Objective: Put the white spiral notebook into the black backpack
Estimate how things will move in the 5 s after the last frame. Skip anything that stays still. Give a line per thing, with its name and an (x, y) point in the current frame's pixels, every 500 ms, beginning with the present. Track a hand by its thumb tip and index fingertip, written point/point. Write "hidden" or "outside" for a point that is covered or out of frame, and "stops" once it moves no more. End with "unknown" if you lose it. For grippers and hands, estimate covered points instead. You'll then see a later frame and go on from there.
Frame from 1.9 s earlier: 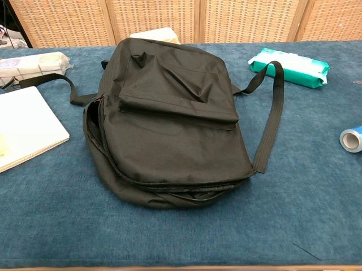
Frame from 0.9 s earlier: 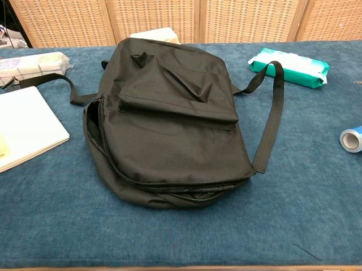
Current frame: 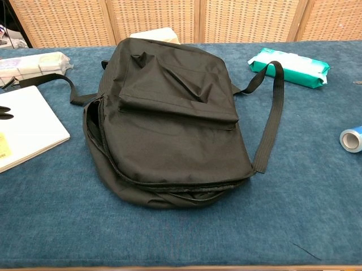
white spiral notebook: (15, 127) (15, 127) (16, 124) (20, 117) (30, 108) (43, 100) (47, 90) (44, 74) (42, 65) (42, 62) (38, 61)
left robot hand: (0, 150)/(14, 116) (0, 148)/(18, 116) (0, 142)/(20, 112) (0, 134)/(23, 108) (5, 127)/(33, 104) (17, 119)/(47, 99) (24, 103)/(46, 97) (16, 75)/(39, 69) (13, 57)/(35, 51) (14, 50)/(35, 45) (10, 47)/(32, 42)
right robot hand: outside outside outside outside outside outside outside outside outside (300, 183)/(256, 124) (249, 200)/(208, 147)

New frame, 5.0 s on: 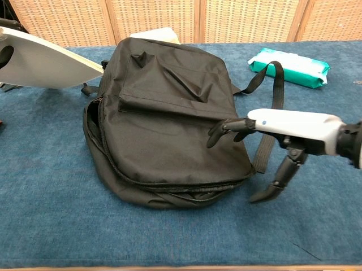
white spiral notebook: (38, 61) (38, 61) (36, 61) (32, 61) (28, 63) (21, 59) (20, 41) (42, 44) (93, 68) (145, 127) (175, 173)
black backpack: (168, 123) (168, 123) (168, 124) (166, 123) (166, 127) (171, 125) (180, 123) (182, 124) (182, 125) (185, 124) (190, 125)
left robot hand: (10, 47)/(32, 42) (8, 49)/(30, 43) (6, 47)/(27, 40) (1, 47)/(23, 40) (0, 50)/(11, 40) outside outside outside (3, 45)/(52, 31) (79, 113)/(120, 100) (126, 178)/(165, 168)
right robot hand: (249, 200)/(208, 147) (225, 190)/(193, 143) (216, 189)/(188, 147) (215, 157)/(198, 145) (209, 126)/(198, 113) (228, 85)/(220, 72) (244, 67)/(237, 57) (245, 69)/(238, 59) (245, 71)/(238, 61) (248, 70)/(242, 61) (249, 69)/(241, 61)

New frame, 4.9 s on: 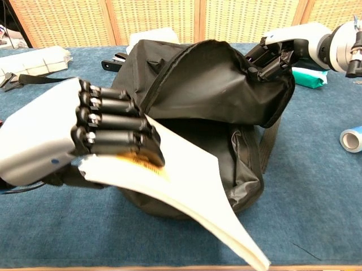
white spiral notebook: (173, 172) (184, 177) (190, 181) (194, 150) (189, 132) (181, 118) (174, 114) (171, 121) (171, 122) hidden hidden
black backpack: (190, 125) (191, 125) (190, 122) (191, 123) (191, 123) (187, 119) (185, 118) (185, 123) (182, 125) stops
left robot hand: (122, 176)/(162, 165) (144, 183)/(176, 178) (152, 190)/(182, 187) (168, 165)/(188, 162) (169, 144)/(183, 140) (161, 132)/(175, 127) (153, 135)/(181, 117) (142, 155)/(194, 112) (107, 131)/(139, 32) (59, 74)/(59, 6) outside
right robot hand: (249, 69)/(241, 61) (248, 66)/(239, 59) (246, 57)/(238, 50) (245, 64)/(238, 55) (247, 66)/(240, 57) (247, 67)/(238, 62) (248, 67)/(238, 64) (251, 64)/(243, 76) (254, 66)/(246, 90) (236, 106)/(219, 94) outside

